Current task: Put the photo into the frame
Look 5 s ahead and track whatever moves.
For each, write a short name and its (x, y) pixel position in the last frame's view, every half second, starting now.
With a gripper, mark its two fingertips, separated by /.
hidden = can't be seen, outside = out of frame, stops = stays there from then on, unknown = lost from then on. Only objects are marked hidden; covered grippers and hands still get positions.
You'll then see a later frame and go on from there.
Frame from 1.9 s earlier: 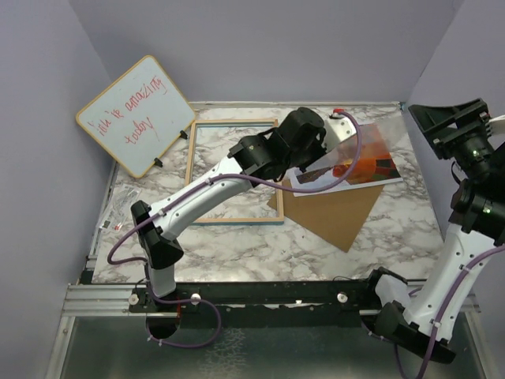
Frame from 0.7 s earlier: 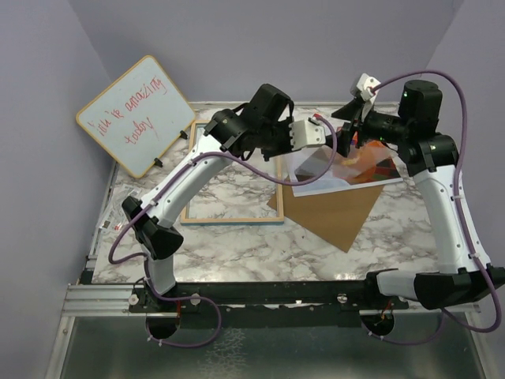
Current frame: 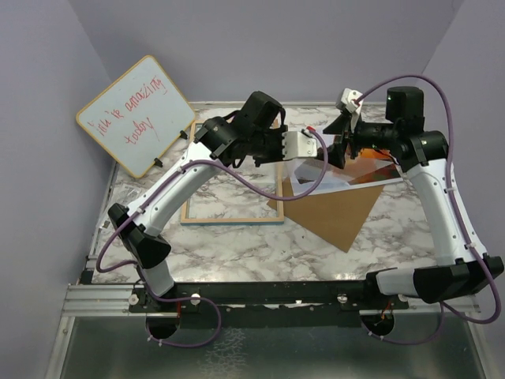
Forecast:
clear plastic sheet: (340, 154) (342, 153) (342, 152) (335, 143) (329, 134) (325, 127) (322, 121) (319, 117) (318, 118) (324, 141) (317, 154)
robot's left gripper: (279, 154)/(279, 154) (278, 154)/(278, 154) (279, 155)/(279, 155) (281, 130)/(283, 156) (269, 101)/(281, 134) (247, 88)/(268, 116) (225, 105)/(252, 116) (183, 127)/(209, 131) (179, 147)/(203, 150) (190, 155)/(196, 156) (195, 160)/(198, 160)
robot's right gripper: (314, 156)/(322, 133) (307, 157)/(309, 149) (307, 157)/(307, 157) (307, 157)/(307, 157) (303, 138)/(303, 138) (308, 120)/(308, 120) (323, 118)/(323, 118) (338, 116)/(338, 116) (339, 116)/(339, 116) (337, 121)/(337, 121) (340, 125)/(340, 125)

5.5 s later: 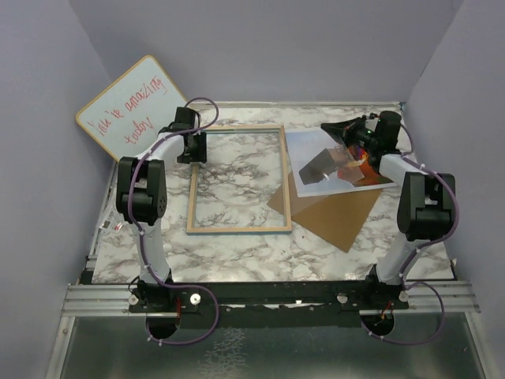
clear plastic sheet: (304, 158) (279, 159) (254, 160) (246, 166) (245, 171) stops
robot's left gripper: (189, 162)/(203, 161) (179, 147)/(190, 145) (183, 156)/(190, 155) (186, 162)/(189, 161) (186, 162)/(190, 161) (187, 162)/(191, 161) stops
robot's right gripper: (322, 126)/(322, 126) (288, 132)/(288, 132) (281, 134)/(281, 134) (276, 140)/(276, 140) (277, 147)/(277, 147) (278, 151)/(278, 151) (279, 157)/(279, 157) (277, 159)/(277, 159) (273, 159)/(273, 159) (272, 155)/(272, 156) (270, 152)/(270, 152)

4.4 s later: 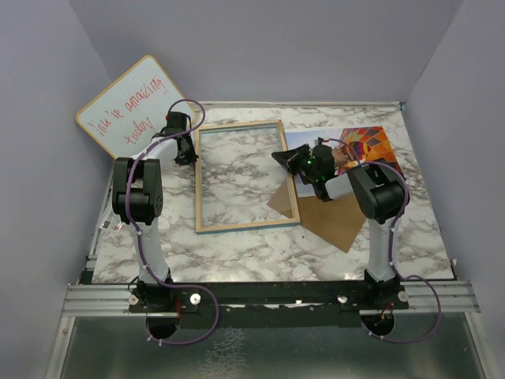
clear plastic sheet: (245, 174) (244, 174) (244, 173) (244, 173) (245, 174) (247, 174) (250, 174) (253, 173) stops
wooden picture frame: (244, 175) (244, 175) (244, 175) (244, 175) (245, 174) (247, 174) (249, 174) (252, 173) stops
robot's left gripper: (191, 163)/(194, 162) (191, 163)/(195, 162) (191, 163)/(194, 162) (191, 163)/(194, 162) (191, 163)/(194, 162) (191, 163)/(196, 162) (190, 164)/(199, 162) (187, 165)/(203, 161) (191, 164)/(206, 160) (185, 156)/(203, 151) (174, 155)/(198, 148)
robot's right gripper: (272, 155)/(272, 155) (270, 154)/(270, 154) (269, 148)/(269, 148) (269, 151)/(269, 151) (268, 151)/(270, 153) (266, 146)/(272, 153) (272, 143)/(284, 151) (285, 151)/(299, 158) (282, 157)/(297, 164) (282, 162)/(297, 168) (289, 165)/(305, 171)

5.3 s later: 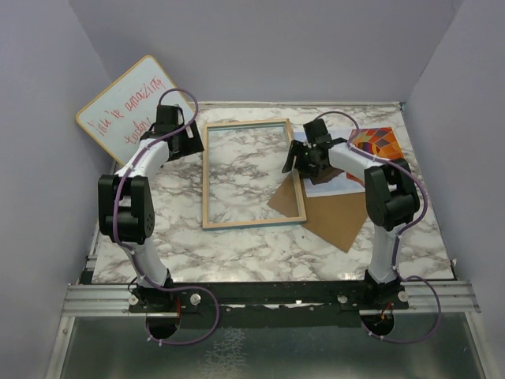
hot-air balloon photo: (350, 160) (350, 160) (350, 160) (350, 160) (350, 157) (346, 156) (346, 156) (347, 155) (352, 147) (359, 134) (348, 126)
robot's left gripper: (179, 156)/(201, 149) (187, 158)/(207, 151) (251, 138)/(271, 138) (313, 160)/(327, 161) (321, 165)/(333, 164) (313, 168)/(325, 168) (313, 169)/(324, 169) (313, 169)/(324, 170) (309, 168)/(323, 170) (295, 113)/(314, 122) (285, 110)/(305, 122)
robot's right gripper: (283, 172)/(298, 177) (282, 171)/(297, 176) (363, 161)/(375, 175) (391, 179)/(400, 198) (385, 167)/(391, 183) (378, 168)/(382, 180) (384, 159)/(391, 172) (365, 162)/(367, 168) (362, 154)/(362, 154) (367, 135)/(367, 135) (360, 117)/(360, 117)

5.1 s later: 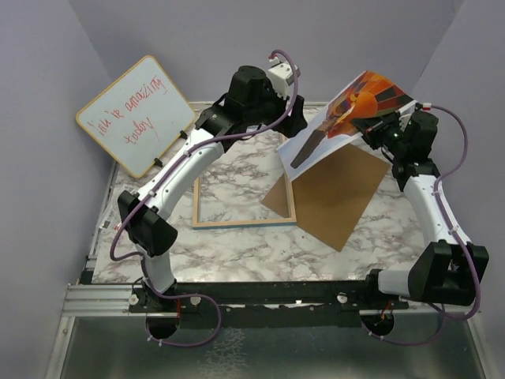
hot-air balloon photo: (345, 125) (337, 128) (329, 129) (327, 125) (325, 125) (299, 125) (272, 125) (250, 130) (243, 150) (238, 156) (239, 165)
robot's left gripper: (287, 110)/(307, 124) (309, 143)/(327, 167) (291, 136)/(305, 150) (294, 144)/(305, 155) (302, 148)/(302, 148) (292, 145)/(292, 145) (261, 109)/(261, 109) (240, 120)/(240, 120) (220, 140)/(220, 140) (215, 162)/(215, 162) (211, 177)/(211, 177)
robot's right gripper: (352, 121)/(352, 121) (333, 124)/(333, 124) (329, 127)/(329, 127) (327, 121)/(327, 121) (326, 122)/(326, 122) (326, 100)/(330, 120) (334, 89)/(341, 109) (329, 103)/(338, 122) (318, 115)/(327, 133) (309, 135)/(319, 151) (304, 148)/(314, 162)

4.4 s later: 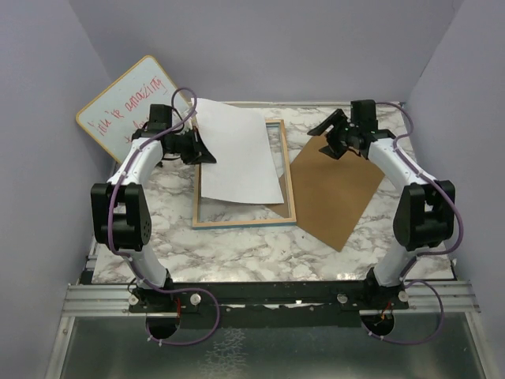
hot-air balloon photo: (238, 154) (239, 163) (240, 169) (241, 168) (242, 169) (242, 170) (242, 168) (243, 168) (241, 169) (245, 169) (246, 169)
robot's left gripper: (215, 160)/(215, 160) (211, 177)/(211, 177) (214, 176)/(214, 176) (216, 171)/(216, 171) (214, 171)/(214, 171) (214, 176)/(214, 176) (217, 169)/(217, 169) (214, 168)/(214, 168) (216, 173)/(216, 173) (219, 173)/(219, 173) (220, 176)/(224, 173)
robot's right gripper: (309, 134)/(320, 149) (304, 148)/(314, 162) (303, 151)/(313, 165) (302, 155)/(312, 168) (302, 157)/(311, 169) (302, 158)/(311, 171) stops

